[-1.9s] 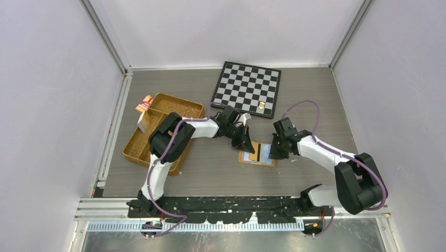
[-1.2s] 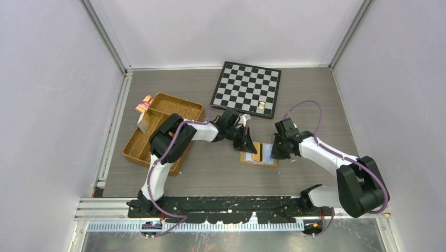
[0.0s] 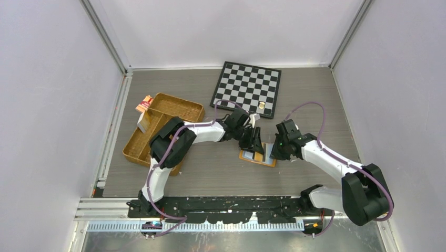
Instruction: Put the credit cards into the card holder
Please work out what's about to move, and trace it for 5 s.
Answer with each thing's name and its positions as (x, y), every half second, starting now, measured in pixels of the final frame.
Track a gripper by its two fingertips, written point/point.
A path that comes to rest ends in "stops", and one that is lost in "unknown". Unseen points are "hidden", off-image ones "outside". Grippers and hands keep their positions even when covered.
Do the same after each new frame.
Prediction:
robot's left gripper: (257, 153)/(263, 152) (254, 152)/(262, 153) (259, 154)/(267, 156) (262, 156)/(270, 158) (264, 157)/(272, 160) (256, 155)/(268, 160) (240, 149)/(252, 152) (239, 151)/(250, 154) (241, 151)/(248, 153) (241, 151)/(244, 152) (242, 151)/(244, 152)
robot's right gripper: (272, 156)/(272, 156) (272, 157)/(272, 157) (271, 156)/(274, 157) (273, 157)/(276, 159) (273, 158)/(277, 159) (275, 156)/(279, 158) (271, 156)/(274, 157) (272, 159)/(274, 159) (271, 159)/(273, 160) (263, 156)/(266, 158) (261, 156)/(264, 158)

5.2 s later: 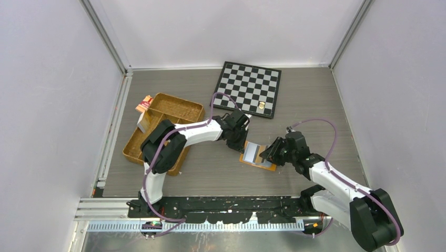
gold credit card: (261, 156) (258, 155) (253, 153) (249, 151) stops
robot's left gripper: (242, 152)/(244, 152) (244, 152)/(246, 152) (234, 155)/(240, 157) (218, 149)/(228, 151) (179, 134)/(195, 134) (138, 119)/(156, 116) (132, 120)/(140, 119) (134, 125)/(138, 124) (134, 127)/(137, 127) (135, 127)/(137, 126) (138, 125)/(139, 125)
robot's right gripper: (260, 155)/(263, 157) (258, 153)/(261, 155) (251, 151)/(256, 154) (245, 148)/(254, 152) (245, 140)/(258, 144) (257, 133)/(271, 137) (257, 135)/(271, 140) (257, 135)/(270, 141) (257, 136)/(270, 141) stops

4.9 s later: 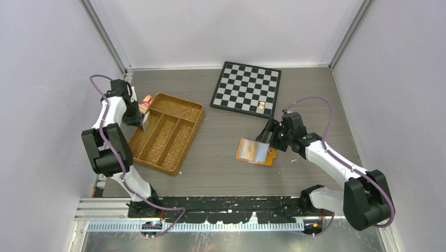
silver credit card with black stripe: (145, 121) (146, 119) (147, 115) (157, 118) (171, 123) (184, 127) (197, 132) (211, 136) (224, 140) (237, 145) (250, 149)
robot's left gripper: (137, 125)/(139, 125) (141, 123)/(142, 123) (143, 120)/(145, 119) (143, 118)/(146, 117) (144, 115)/(144, 115) (141, 105)/(141, 105) (199, 112)/(200, 112) (232, 140)/(232, 140) (234, 138)/(237, 141) (232, 143)/(241, 145) (236, 144)/(246, 147)
robot's right gripper: (257, 139)/(270, 144) (256, 140)/(268, 145) (256, 141)/(268, 146) (255, 141)/(267, 147) (254, 142)/(265, 147) (257, 141)/(270, 146) (253, 133)/(264, 134) (243, 141)/(248, 140) (243, 141)/(243, 141) (257, 150)/(257, 150) (260, 152)/(260, 152)

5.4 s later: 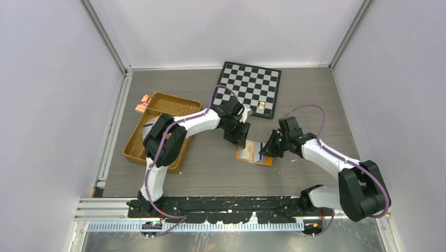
robot's right gripper: (260, 153)/(260, 153) (261, 154)/(261, 154) (261, 154)/(261, 154) (260, 153)/(260, 153) (260, 153)/(260, 154) (256, 152)/(260, 155) (250, 150)/(257, 154) (250, 150)/(258, 153) (253, 148)/(262, 151) (250, 150)/(257, 150) (251, 139)/(265, 140)

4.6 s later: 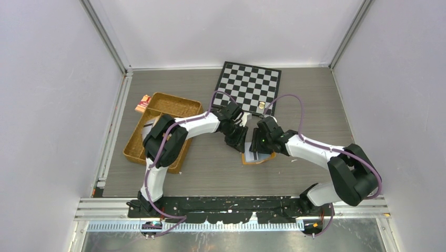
orange card holder: (259, 153) (260, 153) (260, 153) (256, 152) (253, 153) (254, 157) (254, 157) (254, 157) (252, 156) (254, 147) (259, 136)
robot's left gripper: (242, 151)/(245, 152) (240, 150)/(245, 151) (240, 150)/(245, 151) (241, 151)/(246, 151) (242, 151)/(246, 151) (226, 147)/(233, 146) (240, 147)/(250, 149) (239, 153)/(249, 156) (240, 154)/(246, 156) (239, 151)/(247, 153) (217, 139)/(229, 140)
robot's right gripper: (250, 150)/(257, 151) (262, 135)/(275, 138) (272, 149)/(283, 153) (268, 144)/(268, 144) (248, 148)/(249, 149) (241, 147)/(248, 150) (263, 139)/(273, 145) (263, 157)/(271, 164) (255, 151)/(261, 158) (254, 148)/(255, 149) (274, 130)/(275, 131)

